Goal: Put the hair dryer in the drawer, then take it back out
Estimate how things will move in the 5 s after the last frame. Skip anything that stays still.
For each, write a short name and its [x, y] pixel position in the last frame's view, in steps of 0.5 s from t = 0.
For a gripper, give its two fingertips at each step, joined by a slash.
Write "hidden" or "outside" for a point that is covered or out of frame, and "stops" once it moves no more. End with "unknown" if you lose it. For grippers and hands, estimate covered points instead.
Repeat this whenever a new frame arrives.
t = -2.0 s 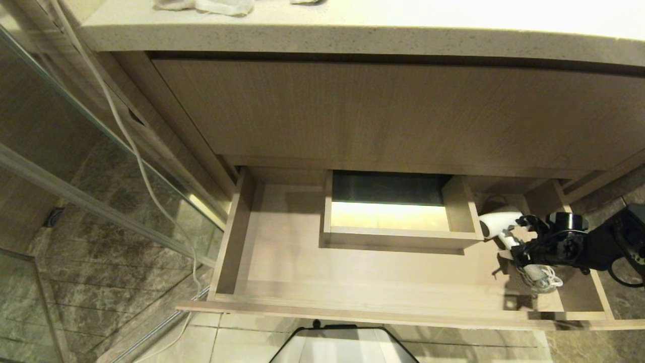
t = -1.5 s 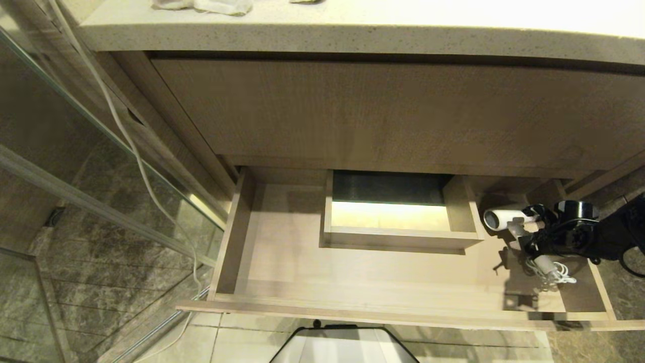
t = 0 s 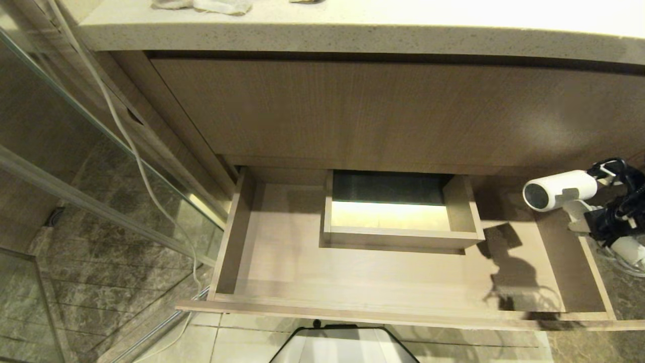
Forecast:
white hair dryer: [584, 211] [608, 190] [623, 181] [625, 193] [625, 203] [626, 207] [628, 209] [627, 210] [627, 194] [629, 155] [622, 115]
wooden drawer: [401, 252] [401, 252] [401, 252] [400, 253] [398, 257] [394, 262] [390, 266] [389, 270] [392, 284] [394, 304] [396, 315]
robot's right gripper: [574, 228]/[597, 223] [623, 231]/outside outside outside outside outside outside outside outside outside outside

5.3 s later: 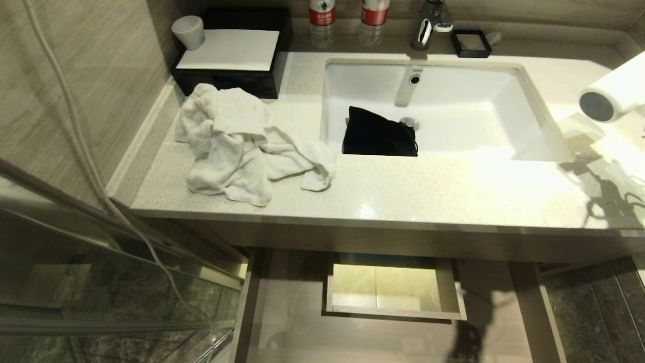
white hair dryer: [619, 93] [604, 131] [603, 137] [605, 139] [605, 139] [602, 132] [587, 109] [572, 89] [562, 71] [577, 53] [591, 31]
wooden drawer: [397, 321] [397, 321] [397, 321] [397, 321] [397, 321] [396, 315] [393, 295] [390, 273] [386, 254] [389, 250] [393, 245]
robot's right gripper: outside [613, 162]/[634, 151] [619, 168]/outside outside outside outside outside outside outside outside outside

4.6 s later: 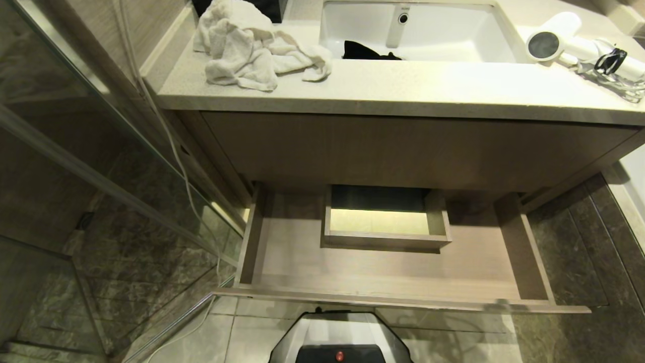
white hair dryer: [580, 49] [595, 26] [607, 9] hidden hidden hidden hidden hidden hidden hidden hidden
wooden drawer: [389, 249] [394, 244] [399, 240] [402, 241] [403, 249] [403, 254] [403, 254] [403, 252] [402, 246] [402, 225] [401, 205]
robot's right gripper: outside outside outside outside [637, 270]/[639, 269] outside outside [605, 356]/[605, 355] [591, 321]/[592, 321] [566, 247]/[567, 247] [561, 204]/[562, 204]

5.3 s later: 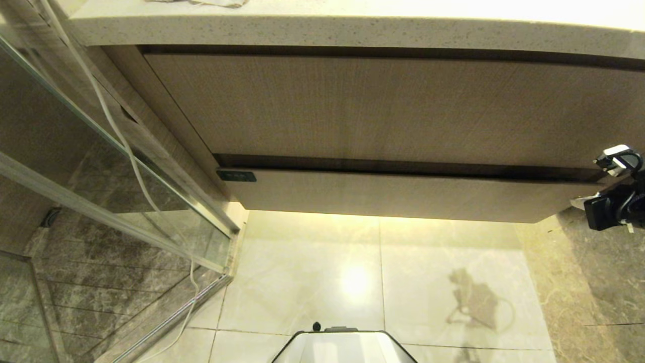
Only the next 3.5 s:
robot's right gripper: [573, 203]/[574, 203] [596, 207]/[598, 207] [623, 267]/[624, 266] [638, 344]/[640, 343] outside outside stops

